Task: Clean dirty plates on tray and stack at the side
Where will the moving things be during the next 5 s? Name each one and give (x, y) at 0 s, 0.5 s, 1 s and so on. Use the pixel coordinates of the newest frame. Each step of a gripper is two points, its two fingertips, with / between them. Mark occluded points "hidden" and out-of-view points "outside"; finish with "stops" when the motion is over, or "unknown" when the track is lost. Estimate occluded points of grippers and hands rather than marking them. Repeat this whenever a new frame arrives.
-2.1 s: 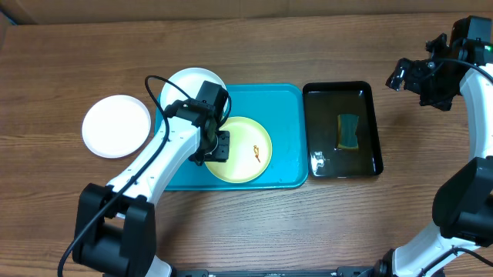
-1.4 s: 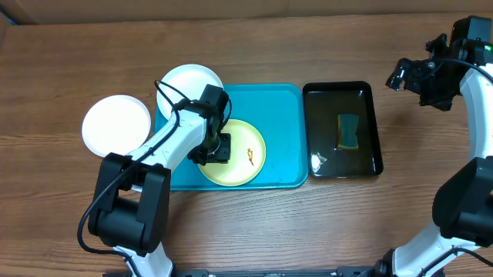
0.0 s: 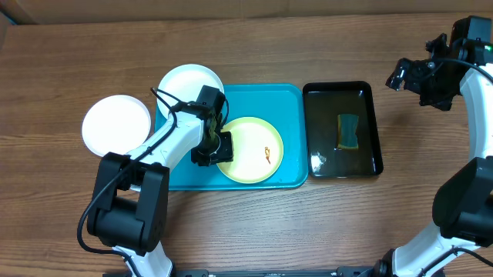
yellow plate: (250, 150) (251, 150) (251, 147) (252, 145) (252, 142) (251, 140) (252, 134) stops
robot's left gripper: (215, 162)/(230, 159) (216, 155)/(221, 154) (217, 156)/(217, 156) (217, 154)/(225, 150) (217, 149)/(217, 149) (216, 151)/(216, 151) (212, 146)/(224, 141) (203, 154)/(234, 144) stops
robot's right gripper: (388, 84)/(421, 100) (388, 84)/(421, 100) (388, 84)/(421, 100) (388, 84)/(421, 100) (388, 84)/(421, 100) (388, 82)/(421, 98) (371, 99)/(400, 115) (337, 123)/(367, 126) (336, 138)/(352, 139) (331, 139)/(357, 143) (328, 130)/(357, 133)

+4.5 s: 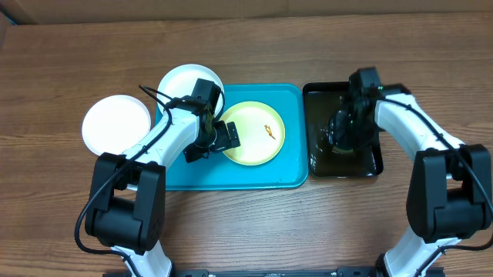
green and yellow sponge: (344, 136) (342, 138) (340, 141) (338, 143) (339, 147) (340, 149) (340, 149) (339, 149) (338, 152) (342, 151) (350, 142)
robot's left gripper: (202, 155)/(234, 145) (202, 155)/(234, 145) (200, 154)/(231, 144) (205, 148)/(223, 143) (211, 145)/(220, 142) (211, 144)/(221, 141) (214, 144)/(222, 142) (216, 146)/(225, 143) (218, 146)/(224, 145) (216, 145)/(228, 142) (223, 140)/(223, 140)
robot's right gripper: (331, 139)/(357, 143) (328, 130)/(357, 133) (328, 133)/(351, 137) (329, 145)/(348, 148) (328, 147)/(350, 150) (328, 148)/(350, 152) (326, 146)/(348, 150) (328, 147)/(346, 150) (329, 147)/(346, 150) (346, 146)/(346, 146) (352, 142)/(352, 142)

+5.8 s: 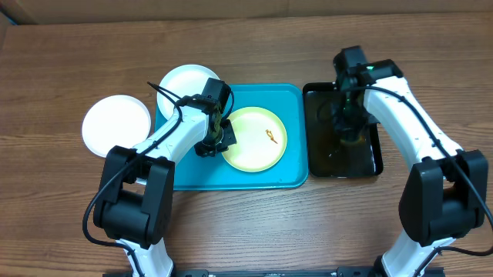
green and yellow sponge: (351, 131) (334, 127) (318, 123) (298, 121) (273, 127) (274, 135) (275, 138) (262, 147) (293, 125) (326, 125) (342, 137)
robot's right gripper: (352, 127)/(352, 127) (346, 128)/(346, 128) (336, 125)/(336, 125) (292, 118)/(292, 118) (275, 126)/(275, 126) (278, 131)/(278, 131) (277, 136)/(277, 136) (260, 148)/(260, 148) (280, 118)/(280, 118) (339, 130)/(339, 130) (338, 137)/(353, 139)

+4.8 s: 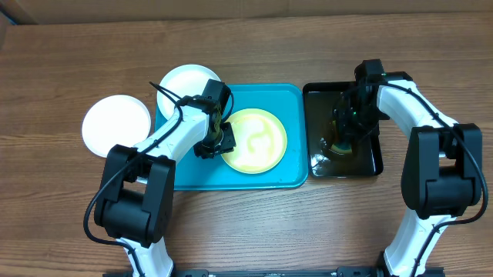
yellow plate: (253, 141) (253, 141) (253, 141) (253, 141) (254, 141) (255, 142) (255, 136) (259, 114) (280, 98) (306, 96) (334, 98)
robot's left gripper: (215, 153)/(227, 150) (215, 153)/(227, 150) (215, 153)/(227, 150) (214, 153)/(227, 150) (215, 153)/(227, 150) (215, 154)/(227, 150) (221, 151)/(221, 151) (224, 119)/(224, 119) (243, 94)/(243, 94) (269, 91)/(269, 91) (302, 89)/(303, 89)
robot's right gripper: (341, 138)/(346, 138) (336, 135)/(355, 139) (329, 136)/(358, 141) (326, 121)/(360, 127) (328, 105)/(362, 112) (419, 79)/(452, 100) (449, 86)/(481, 111) stops

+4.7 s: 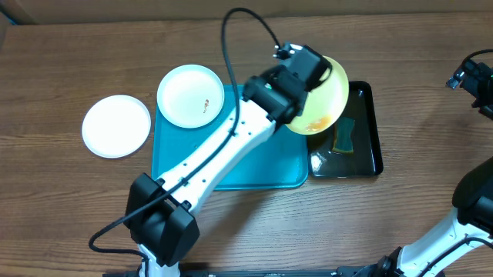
yellow plate: (315, 95) (347, 100) (350, 104) (351, 99) (352, 91) (335, 91) (271, 86) (155, 92) (105, 113) (116, 125) (116, 125)
robot's left gripper: (280, 88)/(280, 88) (316, 93)/(316, 93) (331, 95)/(331, 95) (331, 83)/(331, 83) (332, 80)/(332, 80) (320, 84)/(320, 84) (237, 78)/(237, 78) (105, 115)/(105, 114) (70, 134)/(70, 134) (74, 148)/(96, 122) (129, 105)/(147, 94)

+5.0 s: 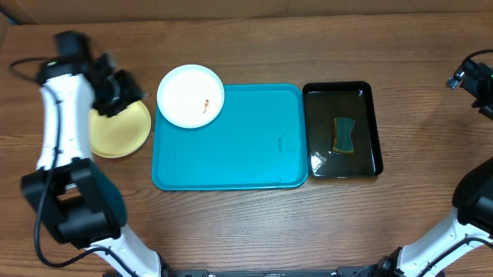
white plate with sauce stain: (190, 96) (190, 96) (190, 96) (190, 96) (190, 96) (190, 96) (190, 96) (191, 96) (191, 96) (194, 99) (221, 135)
robot's left gripper: (129, 105)/(147, 94) (139, 89)/(162, 82) (150, 95)/(169, 90) (155, 94)/(169, 91) (156, 94)/(168, 91) (157, 92)/(167, 91) (158, 92)/(166, 90) (156, 93)/(163, 92) (158, 97)/(162, 96) (165, 105)/(165, 105) (190, 143)/(190, 143)

